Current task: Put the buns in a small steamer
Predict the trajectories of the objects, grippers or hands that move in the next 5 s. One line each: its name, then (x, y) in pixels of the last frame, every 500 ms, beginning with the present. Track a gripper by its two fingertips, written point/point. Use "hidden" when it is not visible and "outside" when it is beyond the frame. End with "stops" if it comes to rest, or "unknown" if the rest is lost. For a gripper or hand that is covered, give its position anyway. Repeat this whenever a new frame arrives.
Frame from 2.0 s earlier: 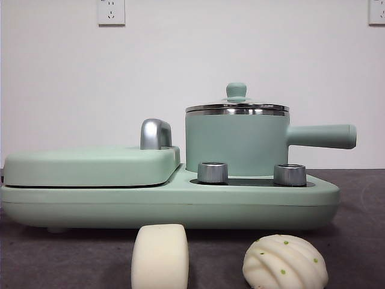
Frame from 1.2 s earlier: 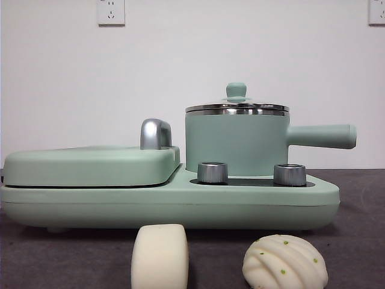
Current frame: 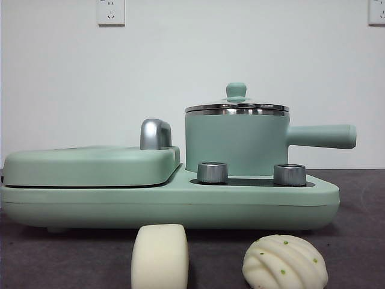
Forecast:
glass lid with green knob: (237, 101) (237, 101) (237, 101) (237, 101) (237, 101) (237, 101) (237, 101) (237, 101) (218, 82) (150, 80) (118, 83)
left gripper: outside (92, 11)/(121, 0) (135, 40)/(170, 0) (181, 61)/(220, 34) (215, 95)/(254, 82) (224, 96)/(250, 89) (228, 95)/(246, 92) (228, 95)/(244, 92) (210, 70)/(226, 67) (144, 70)/(158, 68) (113, 74)/(127, 72)
right gripper: outside outside outside outside outside outside outside outside outside (218, 4)/(259, 43) (140, 183)/(206, 195)

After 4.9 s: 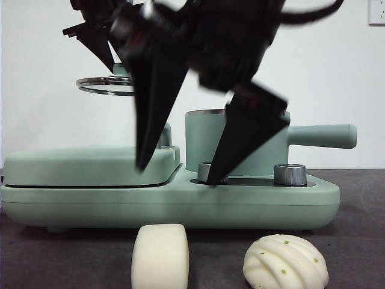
glass lid with green knob: (119, 83) (114, 84) (112, 84) stops
plain rectangular white bun: (160, 259) (157, 258) (153, 131) (222, 85) hidden hidden hidden hidden hidden hidden hidden
round swirled bun with green specks: (285, 264) (285, 264) (285, 264) (285, 264) (285, 264) (285, 264) (285, 264) (285, 264) (285, 264) (285, 264) (258, 88)
left gripper: (114, 73)/(128, 72) (109, 74)/(123, 73) (107, 74)/(121, 73) stops
right gripper: (140, 170)/(211, 185) (140, 234)/(187, 232) (140, 115)/(173, 122) (215, 80)/(232, 82) (215, 113)/(233, 114) (203, 94)/(242, 106) (232, 18)/(275, 44) (290, 43)/(346, 76) (272, 205)/(329, 207) (271, 266)/(310, 253) (245, 88)/(276, 84)

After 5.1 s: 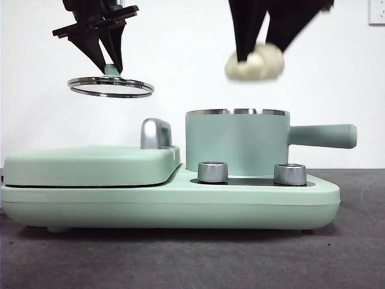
glass lid with green knob: (111, 84) (117, 84) (117, 84) (118, 83) (140, 81) (183, 76) (232, 66) (240, 81) (238, 91) (237, 99) (238, 100)
round swirled bun with green specks: (254, 63) (253, 103) hidden hidden hidden hidden hidden hidden hidden hidden hidden
left gripper: (106, 75)/(120, 73) (111, 73)/(126, 72) (112, 73)/(126, 72) (113, 73)/(127, 72) (134, 71)/(148, 69) (175, 64)/(191, 61) (221, 52)/(240, 49) (230, 69)/(248, 65) (228, 81)/(245, 77) (227, 93)/(244, 89) (229, 95)/(246, 92)
right gripper: (242, 61)/(272, 59) (244, 103)/(265, 100) (240, 120)/(270, 121) (235, 68)/(272, 75) outside outside outside outside outside outside outside

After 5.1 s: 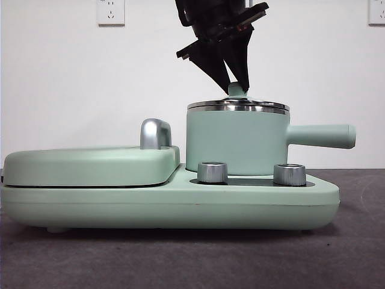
left gripper: (230, 95)/(246, 92) (212, 77)/(254, 60) outside outside outside outside outside outside outside outside outside

